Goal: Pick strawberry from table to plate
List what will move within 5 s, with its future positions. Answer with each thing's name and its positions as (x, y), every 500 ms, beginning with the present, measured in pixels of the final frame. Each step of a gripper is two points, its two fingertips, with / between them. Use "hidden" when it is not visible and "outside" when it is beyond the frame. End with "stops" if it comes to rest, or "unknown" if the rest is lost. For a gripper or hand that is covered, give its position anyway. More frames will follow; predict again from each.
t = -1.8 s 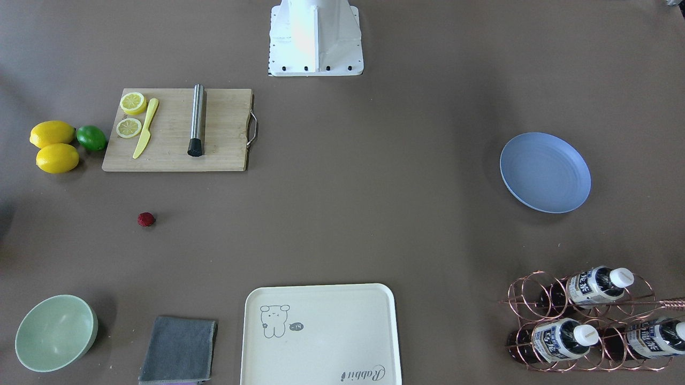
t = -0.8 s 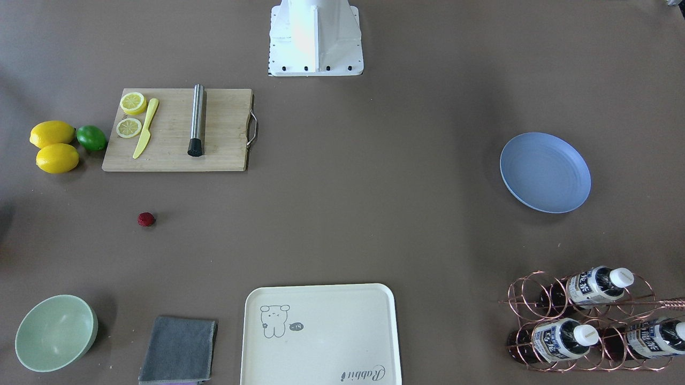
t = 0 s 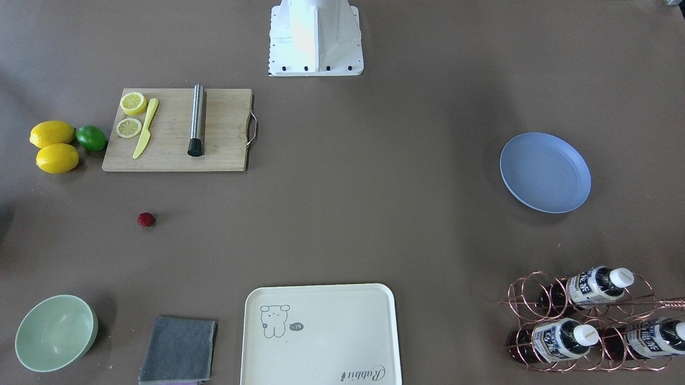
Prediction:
blue plate: (545, 172) (545, 172) (545, 172) (545, 172) (545, 172) (545, 172) (544, 172) (541, 173) (525, 178) (486, 182) (428, 184)
robot's left gripper: outside outside outside/(684, 140) outside/(661, 168) (653, 203)/(618, 189) (610, 199)/(579, 186) (601, 198)/(573, 185) (583, 193)/(579, 192) (575, 194)/(573, 194) (533, 194)/(532, 193) (471, 197)/(470, 197)

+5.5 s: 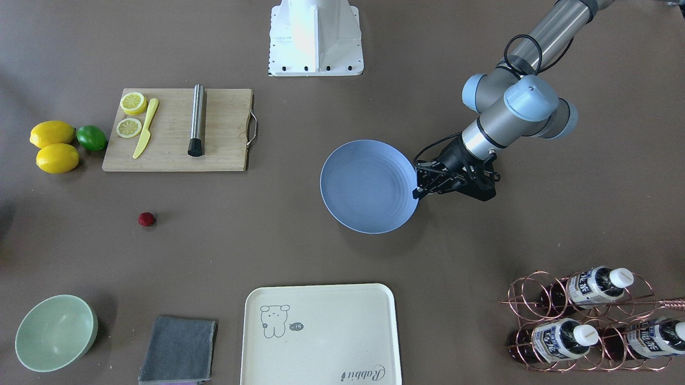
blue plate: (369, 186) (348, 186) (328, 185) (321, 186) stops
robot's left gripper: (418, 198)/(416, 197) (381, 193)/(380, 193) (373, 194)/(372, 194) (368, 192)/(366, 192) (383, 195)/(361, 188) (445, 198)/(411, 186) (565, 203)/(529, 187) (681, 193)/(642, 175) outside/(679, 160) stops
robot's right gripper: outside outside outside outside outside outside (46, 191)/(1, 197) (124, 205)/(81, 207) (149, 218)/(108, 220) (156, 219)/(116, 220) (163, 218)/(127, 219)

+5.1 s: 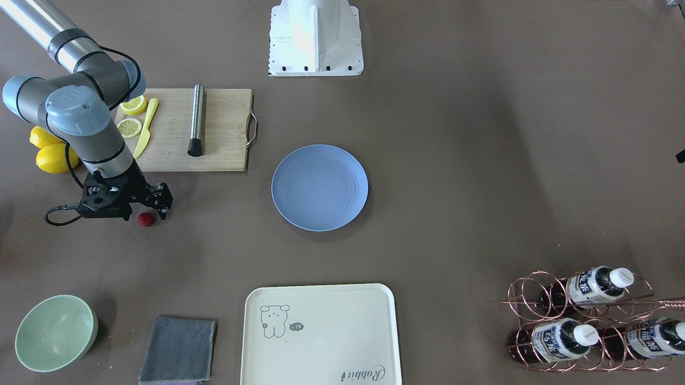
red strawberry: (146, 219) (171, 215) (197, 210) (226, 204) (260, 197) (293, 191) (316, 187) stops
robot's left gripper: outside/(680, 163) outside/(680, 163) outside/(679, 162) outside/(671, 164) outside/(669, 164) outside/(668, 162) outside/(668, 162) outside/(668, 162) outside/(668, 162) outside/(676, 157) outside
robot's right gripper: (164, 217)/(129, 219) (158, 219)/(143, 219) (187, 213)/(174, 213) (251, 201)/(238, 199) (304, 184)/(292, 181) (323, 192)/(310, 189) (322, 190)/(310, 187) (328, 191)/(305, 185) (317, 199)/(280, 191) (259, 205)/(219, 200) (151, 216)/(104, 214)

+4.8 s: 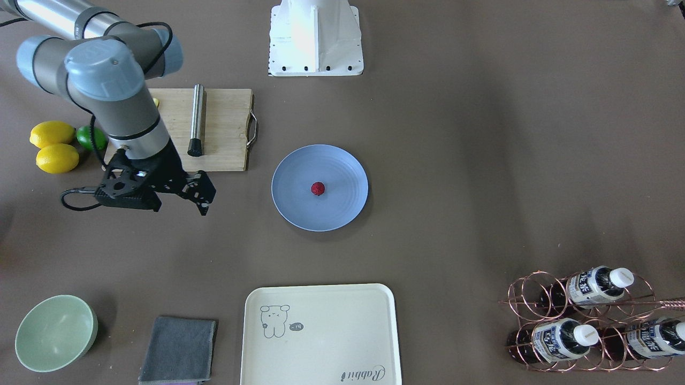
robot's right gripper: (205, 212)/(162, 209) (53, 211)/outside outside outside outside outside outside stops

